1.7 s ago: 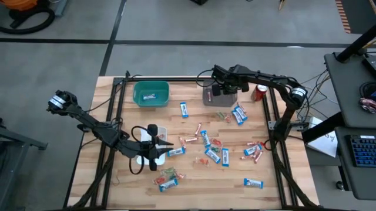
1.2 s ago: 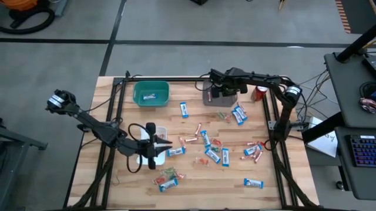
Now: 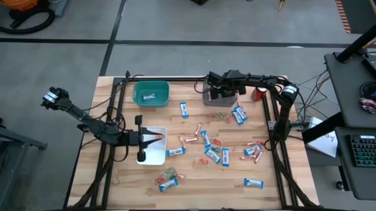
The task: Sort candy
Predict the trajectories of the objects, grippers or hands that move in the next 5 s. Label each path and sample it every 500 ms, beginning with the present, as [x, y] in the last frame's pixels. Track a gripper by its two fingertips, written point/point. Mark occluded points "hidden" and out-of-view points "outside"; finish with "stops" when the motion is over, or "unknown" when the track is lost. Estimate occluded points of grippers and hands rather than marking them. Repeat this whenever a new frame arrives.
robot's left gripper: [162, 135]/[162, 138] [162, 136]/[162, 139] [162, 136]/[162, 139] [163, 137]/[163, 140] [163, 137]/[163, 140] [163, 137]/[163, 140] [163, 137]/[163, 140] [165, 139]/[165, 142] [175, 146]/[175, 149] [184, 149]/[184, 152] [186, 128]/[187, 130]
robot's right gripper: [228, 94]/[228, 94] [228, 97]/[228, 97] [225, 95]/[225, 95] [224, 96]/[224, 96] [224, 95]/[224, 95] [223, 96]/[225, 95] [219, 93]/[223, 92] [215, 109]/[218, 106] [212, 145]/[213, 141] [216, 151]/[216, 148] [217, 150]/[217, 147]

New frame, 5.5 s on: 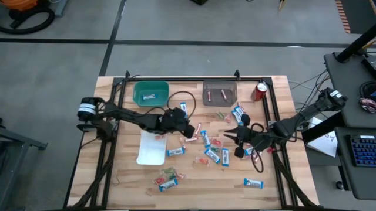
robot's left gripper: [188, 119]/[189, 120] [184, 115]/[188, 118] [182, 112]/[187, 115] [182, 114]/[187, 116] [185, 117]/[185, 117] [181, 124]/[181, 124] [182, 123]/[182, 123] [164, 104]/[164, 104] [151, 100]/[151, 100] [151, 100]/[151, 100] [150, 97]/[150, 97]

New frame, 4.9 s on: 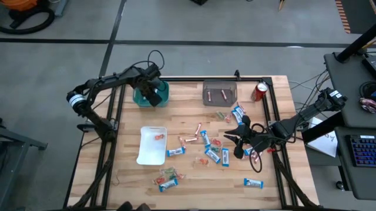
robot's left gripper: [151, 98]/[151, 99] [146, 91]/[147, 93] [154, 96]/[156, 98] [167, 108]/[168, 111] [171, 127]/[173, 130] [177, 131]/[178, 134] [177, 131]/[179, 134] [177, 130]/[179, 134] stops
robot's right gripper: [224, 135]/[225, 133] [224, 135]/[225, 133] [225, 133]/[225, 131] [227, 135]/[228, 134] [226, 133]/[227, 132] [225, 128]/[228, 125] [224, 123]/[229, 120] [221, 122]/[226, 119] [228, 121]/[233, 119] [227, 122]/[231, 120] [229, 123]/[229, 123]

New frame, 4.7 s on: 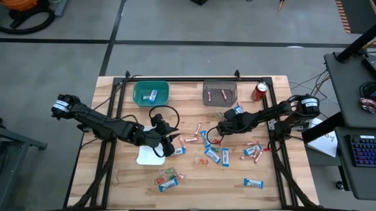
red candy in clear wrapper: hidden [224, 120] [219, 127] [199, 137] [198, 137] [198, 136] hidden hidden hidden hidden hidden
robot's left gripper: [178, 130]/[180, 133] [180, 132]/[182, 135] [183, 134]/[184, 138] [188, 128]/[191, 135] [197, 130]/[200, 138] [198, 133]/[198, 134] [183, 135]/[183, 135] [153, 137]/[153, 137] [152, 138]/[153, 139] [157, 140]/[159, 144] [164, 143]/[166, 148]
robot's right gripper: [228, 122]/[230, 121] [229, 125]/[229, 125] [219, 130]/[219, 129] [201, 139]/[201, 139] [200, 140]/[200, 140] [200, 140]/[200, 139] [199, 143]/[201, 136] [199, 143]/[201, 135] [204, 137]/[207, 130] [205, 137]/[207, 130] [206, 128]/[206, 122]

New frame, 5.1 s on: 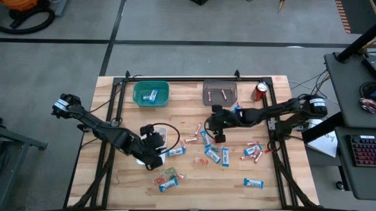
robot's left gripper: [164, 143]/[166, 147] [165, 141]/[166, 146] [165, 141]/[166, 146] [165, 141]/[166, 146] [165, 139]/[167, 144] [166, 132]/[167, 137] stops
robot's right gripper: [206, 128]/[206, 122] [201, 130]/[200, 125] [200, 131]/[198, 126] [199, 131]/[198, 127] [198, 131]/[198, 130] [197, 120]/[197, 120] [219, 88]/[219, 88] [221, 92]/[222, 92] stops

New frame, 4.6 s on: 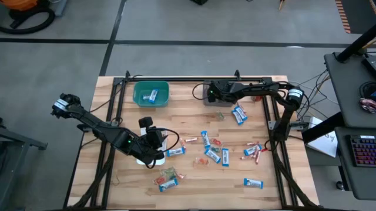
blue wrapped candy bar: [176, 152] [176, 152] [176, 152] hidden hidden hidden hidden hidden hidden hidden [179, 142]
robot's left gripper: [166, 130]/[167, 135] [166, 130]/[167, 135] [168, 134]/[170, 138] [174, 142]/[175, 147] [177, 149]/[178, 154] [181, 149]/[181, 157] [177, 146]/[177, 153] [177, 147]/[177, 153] [178, 149]/[178, 151] [182, 149]/[182, 151] [180, 141]/[180, 143]
robot's right gripper: [222, 93]/[222, 93] [220, 93]/[223, 93] [215, 94]/[220, 92] [213, 114]/[216, 110] [221, 132]/[223, 127] stops

